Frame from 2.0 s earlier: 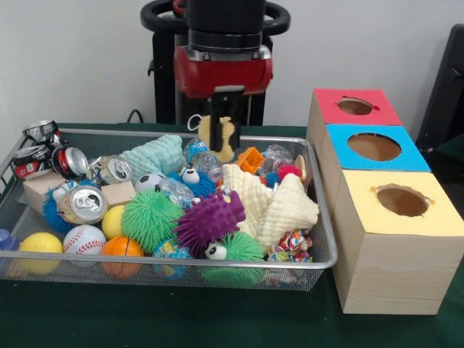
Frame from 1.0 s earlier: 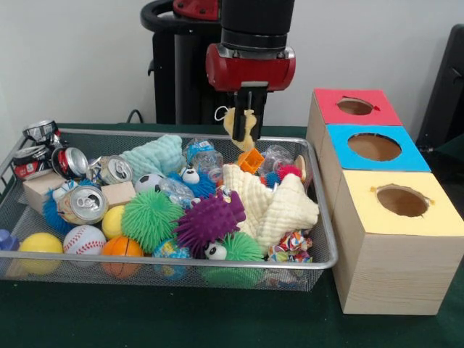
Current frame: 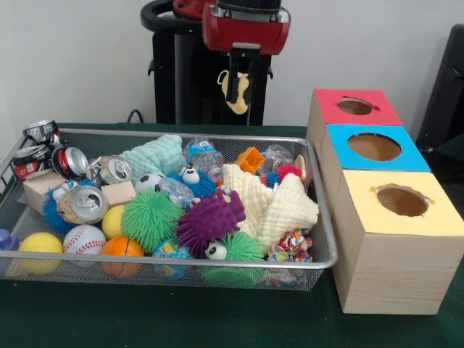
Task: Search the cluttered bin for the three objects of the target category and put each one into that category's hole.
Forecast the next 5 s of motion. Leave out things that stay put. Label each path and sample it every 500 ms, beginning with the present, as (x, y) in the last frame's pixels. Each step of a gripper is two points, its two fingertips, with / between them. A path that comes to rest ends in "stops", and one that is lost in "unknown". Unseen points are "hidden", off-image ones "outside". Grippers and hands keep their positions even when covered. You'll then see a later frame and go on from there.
yellow plush duck: (236, 91) (246, 99) (283, 101) (330, 93) (355, 86) (340, 87) (313, 92) (300, 90) (299, 88) (304, 89) (318, 91)
gripper: (237, 100)/(236, 100) (242, 109)/(241, 109) (280, 111)/(279, 111) (332, 102)/(331, 102) (357, 94)/(357, 94) (338, 96)/(337, 96) (306, 101)/(305, 101) (296, 97)/(295, 97) (295, 94)/(294, 94) (297, 94)/(297, 94) (317, 98)/(316, 98)

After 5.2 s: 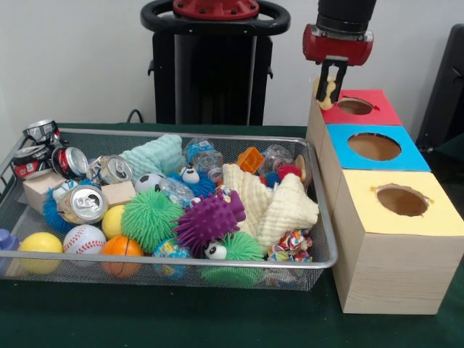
yellow plush duck: (325, 92) (336, 91) (344, 92) (353, 92) (360, 94) (354, 98) (336, 102) (303, 127) (277, 165) (275, 170) (275, 170)
gripper: (322, 99)/(321, 99) (335, 98)/(334, 98) (341, 101)/(340, 101) (354, 100)/(353, 100) (362, 105)/(361, 105) (359, 106)/(358, 106) (334, 110)/(334, 110) (320, 115)/(295, 112) (327, 113)/(303, 110) (331, 94)/(306, 92) (298, 97)/(271, 95)

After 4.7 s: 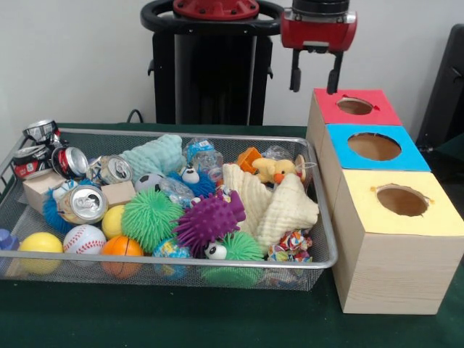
gripper: (324, 91)/(298, 89) (288, 100)/(261, 98) (277, 113)/(251, 111) (265, 125)/(238, 122) (250, 143)/(224, 139) (255, 152)/(230, 148) (277, 148)/(252, 145) (289, 145)/(263, 142) (271, 149)/(245, 145) (251, 157)/(225, 153) (261, 168)/(235, 165)

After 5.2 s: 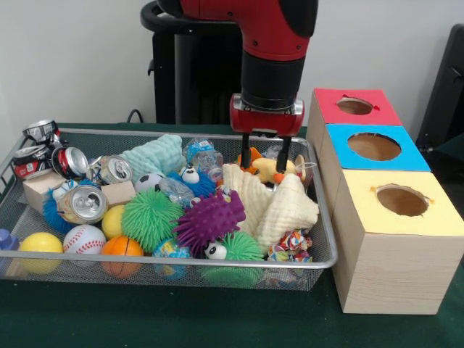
yellow plush duck: (275, 170) (275, 170) (275, 170) (275, 170) (273, 171) (270, 175) (269, 175) (258, 173) (236, 158) (228, 131) (228, 113)
orange toy block: (250, 160) (250, 160) (250, 160) (250, 160) (247, 159) (247, 161) (246, 161) (237, 159) (228, 153) (247, 162) (247, 162)
gripper: (273, 168)/(247, 166) (291, 161)/(266, 160) (298, 157)/(273, 156) (294, 161)/(270, 161) (282, 173)/(258, 172) (269, 182)/(269, 182) (267, 182)/(267, 182) (255, 181)/(255, 181) (237, 160)/(236, 160) (231, 131)/(230, 131) (234, 115)/(233, 115)

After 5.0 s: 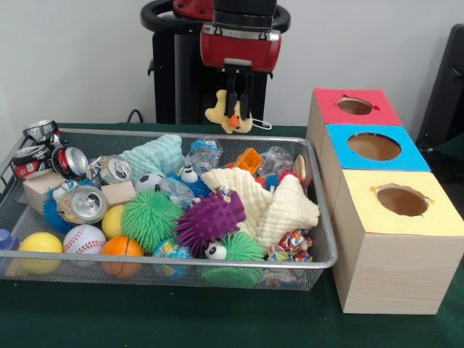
yellow plush duck: (228, 113) (255, 108) (272, 103) (273, 92) (261, 64) (310, 41) (357, 46) (360, 61) (331, 82) (322, 102) (322, 109)
gripper: (233, 115)/(232, 115) (261, 110)/(260, 110) (278, 106)/(277, 106) (277, 97)/(277, 96) (266, 65)/(266, 65) (314, 41)/(314, 41) (362, 48)/(362, 48) (366, 64)/(365, 64) (338, 85)/(338, 85) (325, 109)/(325, 109) (326, 121)/(326, 121)

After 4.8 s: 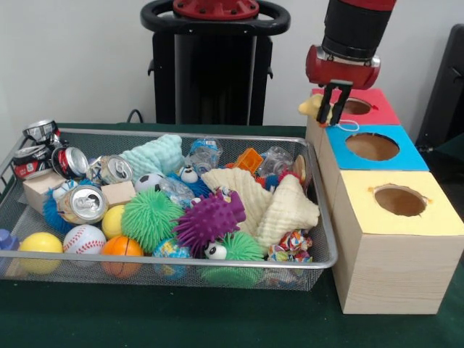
yellow plush duck: (318, 109) (328, 107) (340, 111) (348, 123) (332, 127) (315, 124) (312, 108) (322, 88) (338, 77) (333, 83) (309, 87)
gripper: (322, 121)/(322, 121) (330, 123)/(330, 123) (342, 128)/(342, 128) (350, 139)/(350, 139) (328, 148)/(328, 148) (308, 139)/(308, 139) (309, 123)/(309, 123) (319, 92)/(319, 92) (341, 83)/(341, 83) (334, 92)/(334, 92) (304, 98)/(304, 98)

